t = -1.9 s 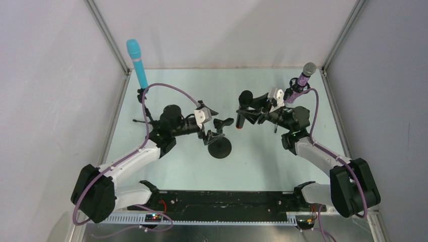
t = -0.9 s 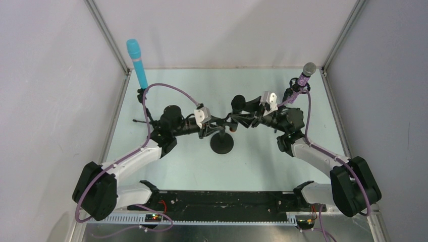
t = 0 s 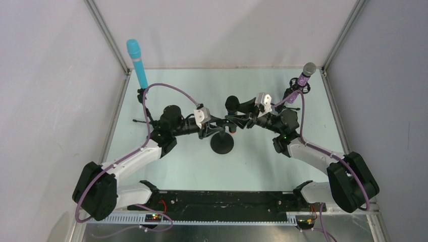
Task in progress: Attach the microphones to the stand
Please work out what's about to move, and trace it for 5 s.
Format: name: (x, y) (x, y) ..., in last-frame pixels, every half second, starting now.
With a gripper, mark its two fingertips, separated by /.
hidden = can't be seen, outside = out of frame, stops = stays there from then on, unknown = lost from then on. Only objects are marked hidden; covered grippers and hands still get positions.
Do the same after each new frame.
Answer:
black microphone with orange end: (232, 113) (232, 113) (232, 113) (232, 113) (233, 113) (233, 113) (233, 113) (233, 113) (233, 114) (232, 114) (225, 105)
robot's left gripper: (222, 122)/(224, 128) (219, 117)/(225, 136) (213, 112)/(222, 131) (200, 115)/(212, 133) (198, 128)/(210, 143) (201, 132)/(212, 146) (214, 121)/(223, 136) (223, 120)/(228, 132) (225, 122)/(227, 127) (226, 124)/(227, 126) (223, 117)/(224, 120)
robot's right gripper: (225, 115)/(228, 107) (225, 115)/(227, 107) (223, 117)/(228, 104) (224, 119)/(232, 99) (231, 123)/(241, 103) (238, 145)/(247, 127) (239, 153)/(247, 137) (238, 153)/(247, 137) (238, 152)/(246, 137) (236, 154)/(244, 138) (234, 152)/(243, 136)

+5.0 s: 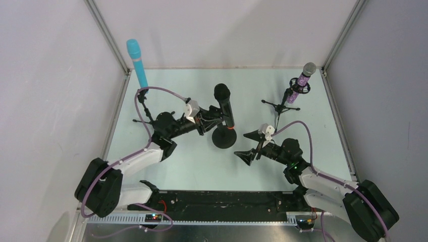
black microphone with orange end: (225, 104) (230, 105) (234, 106) (236, 105) (238, 103) (239, 102) (240, 99) (240, 95) (235, 94) stops
black round-base microphone stand: (223, 130) (226, 133) (230, 134) (232, 133) (231, 132) (230, 133) (229, 132) (229, 129) (229, 124) (226, 124) (224, 124)
robot's left gripper: (222, 115)/(223, 118) (225, 118)/(226, 121) (231, 118)/(233, 121) (233, 119)/(234, 122) (233, 117)/(235, 120) (233, 115)/(234, 118) (233, 111)/(234, 114) (232, 109)/(234, 112) (229, 106)/(231, 110) stops
robot's right gripper: (234, 151)/(243, 135) (230, 145)/(240, 127) (224, 145)/(233, 128) (224, 141)/(230, 129) (225, 141)/(230, 131) (226, 143)/(231, 133) (224, 148)/(229, 138) (225, 148)/(230, 137) (227, 147)/(236, 129) (238, 147)/(250, 129) (242, 151)/(254, 135)

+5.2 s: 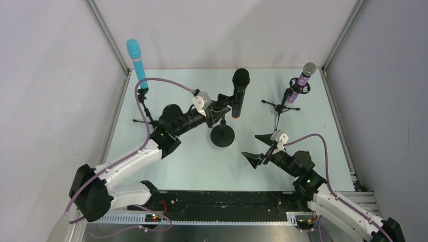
black microphone with orange end: (239, 91) (235, 85) (235, 79) (235, 75) (236, 74) stops
black round-base microphone stand: (223, 124) (217, 120) (220, 113) (223, 109) stops
robot's left gripper: (228, 104)/(230, 107) (223, 97)/(225, 99) (225, 88)/(227, 91) (225, 88)/(228, 91) (222, 82)/(230, 91) (218, 85)/(231, 99) (209, 98)/(222, 110) (192, 115)/(208, 123) (160, 122)/(180, 125) (146, 132)/(166, 131) (138, 126)/(158, 124)
robot's right gripper: (242, 151)/(254, 136) (244, 152)/(256, 137) (245, 152)/(258, 138) (246, 151)/(259, 138) (246, 151)/(259, 137) (247, 151)/(260, 137) (246, 151)/(259, 138) (245, 150)/(258, 137) (251, 143)/(266, 133) (263, 132)/(281, 126) (275, 127)/(295, 124)

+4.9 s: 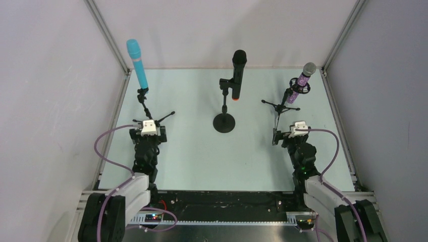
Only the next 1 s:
robot's left gripper: (139, 127)/(159, 125) (139, 124)/(158, 120) (139, 117)/(158, 114)
robot's right gripper: (274, 128)/(294, 125) (278, 125)/(297, 122) (277, 120)/(295, 117)

